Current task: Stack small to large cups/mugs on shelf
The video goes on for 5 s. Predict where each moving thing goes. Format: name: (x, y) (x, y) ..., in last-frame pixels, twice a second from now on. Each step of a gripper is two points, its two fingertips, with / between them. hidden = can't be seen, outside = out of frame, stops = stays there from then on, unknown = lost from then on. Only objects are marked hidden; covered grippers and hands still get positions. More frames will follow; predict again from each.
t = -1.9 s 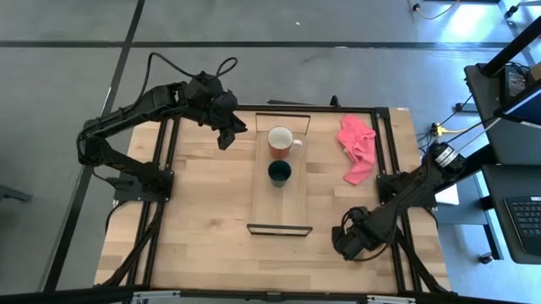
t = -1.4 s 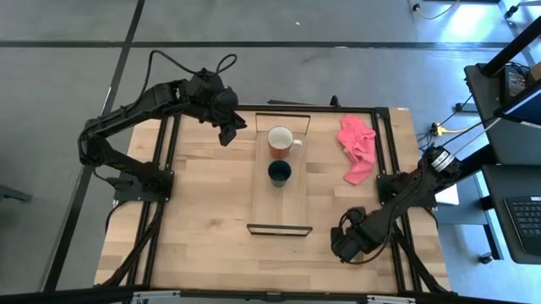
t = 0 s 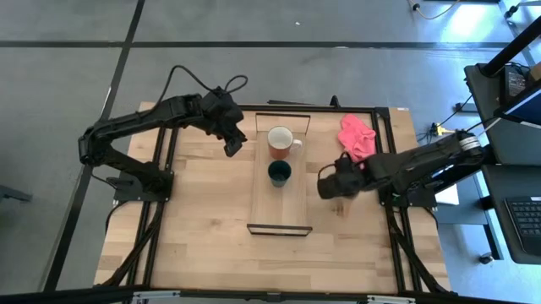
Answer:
wooden cup with handle: (341, 197) (334, 194) (326, 194) (318, 195) (314, 196) (326, 194) (331, 193) (336, 191) (335, 194) stops
robot's right gripper: (334, 191)/(335, 191) (323, 184)/(324, 183) (313, 194)/(313, 194) (307, 199)/(307, 198) (305, 200)/(305, 200) (323, 195)/(323, 195) (331, 194)/(331, 193) (330, 193)/(330, 192) (328, 199)/(331, 194) (338, 186)/(342, 181) (340, 189)/(345, 185)

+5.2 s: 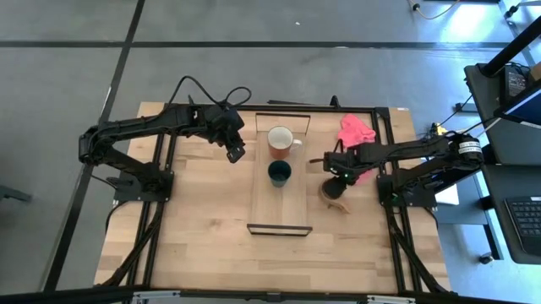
wooden cup with handle: (333, 196) (330, 194) (330, 190) (314, 189) (299, 202) (288, 209) (285, 211) stops
robot's left gripper: (243, 142)/(245, 144) (243, 142)/(245, 144) (243, 142)/(245, 144) (242, 140)/(244, 143) (239, 144)/(241, 147) (231, 153)/(232, 156) (226, 152)/(227, 155) stops
robot's right gripper: (336, 188)/(341, 185) (334, 185)/(335, 184) (332, 180)/(332, 180) (315, 178)/(315, 178) (296, 193)/(296, 193) (285, 200)/(285, 199) stops

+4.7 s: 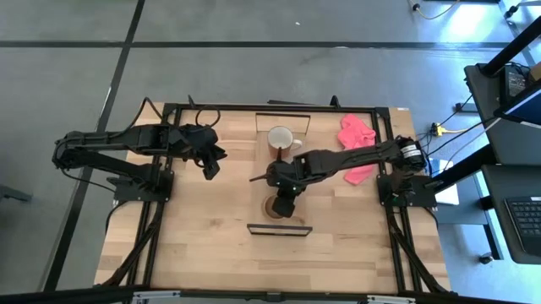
robot's left gripper: (225, 152)/(227, 155) (225, 152)/(227, 155) (225, 152)/(227, 155) (226, 152)/(227, 155) (237, 140)/(237, 144) (206, 125)/(205, 129) (182, 128)/(179, 132) (176, 134)/(174, 137) (182, 132)/(181, 135) (188, 133)/(187, 136) (193, 134)/(193, 137)
robot's right gripper: (280, 198)/(281, 196) (283, 201)/(285, 197) (280, 196)/(281, 191) (289, 167)/(292, 163) (278, 140)/(281, 135) (278, 148)/(280, 143) (242, 149)/(244, 144) (274, 133)/(275, 128) (333, 131)/(333, 127) (356, 136)/(356, 132) (360, 142)/(360, 139)

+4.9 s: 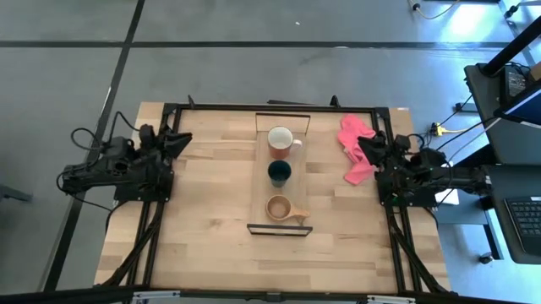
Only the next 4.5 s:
robot's left gripper: (192, 134)/(192, 137) (196, 136)/(197, 138) (203, 141)/(204, 144) (210, 147)/(212, 150) stops
robot's right gripper: (359, 142)/(358, 138) (356, 142)/(355, 139) (352, 146)/(352, 143) (343, 154)/(344, 150) stops

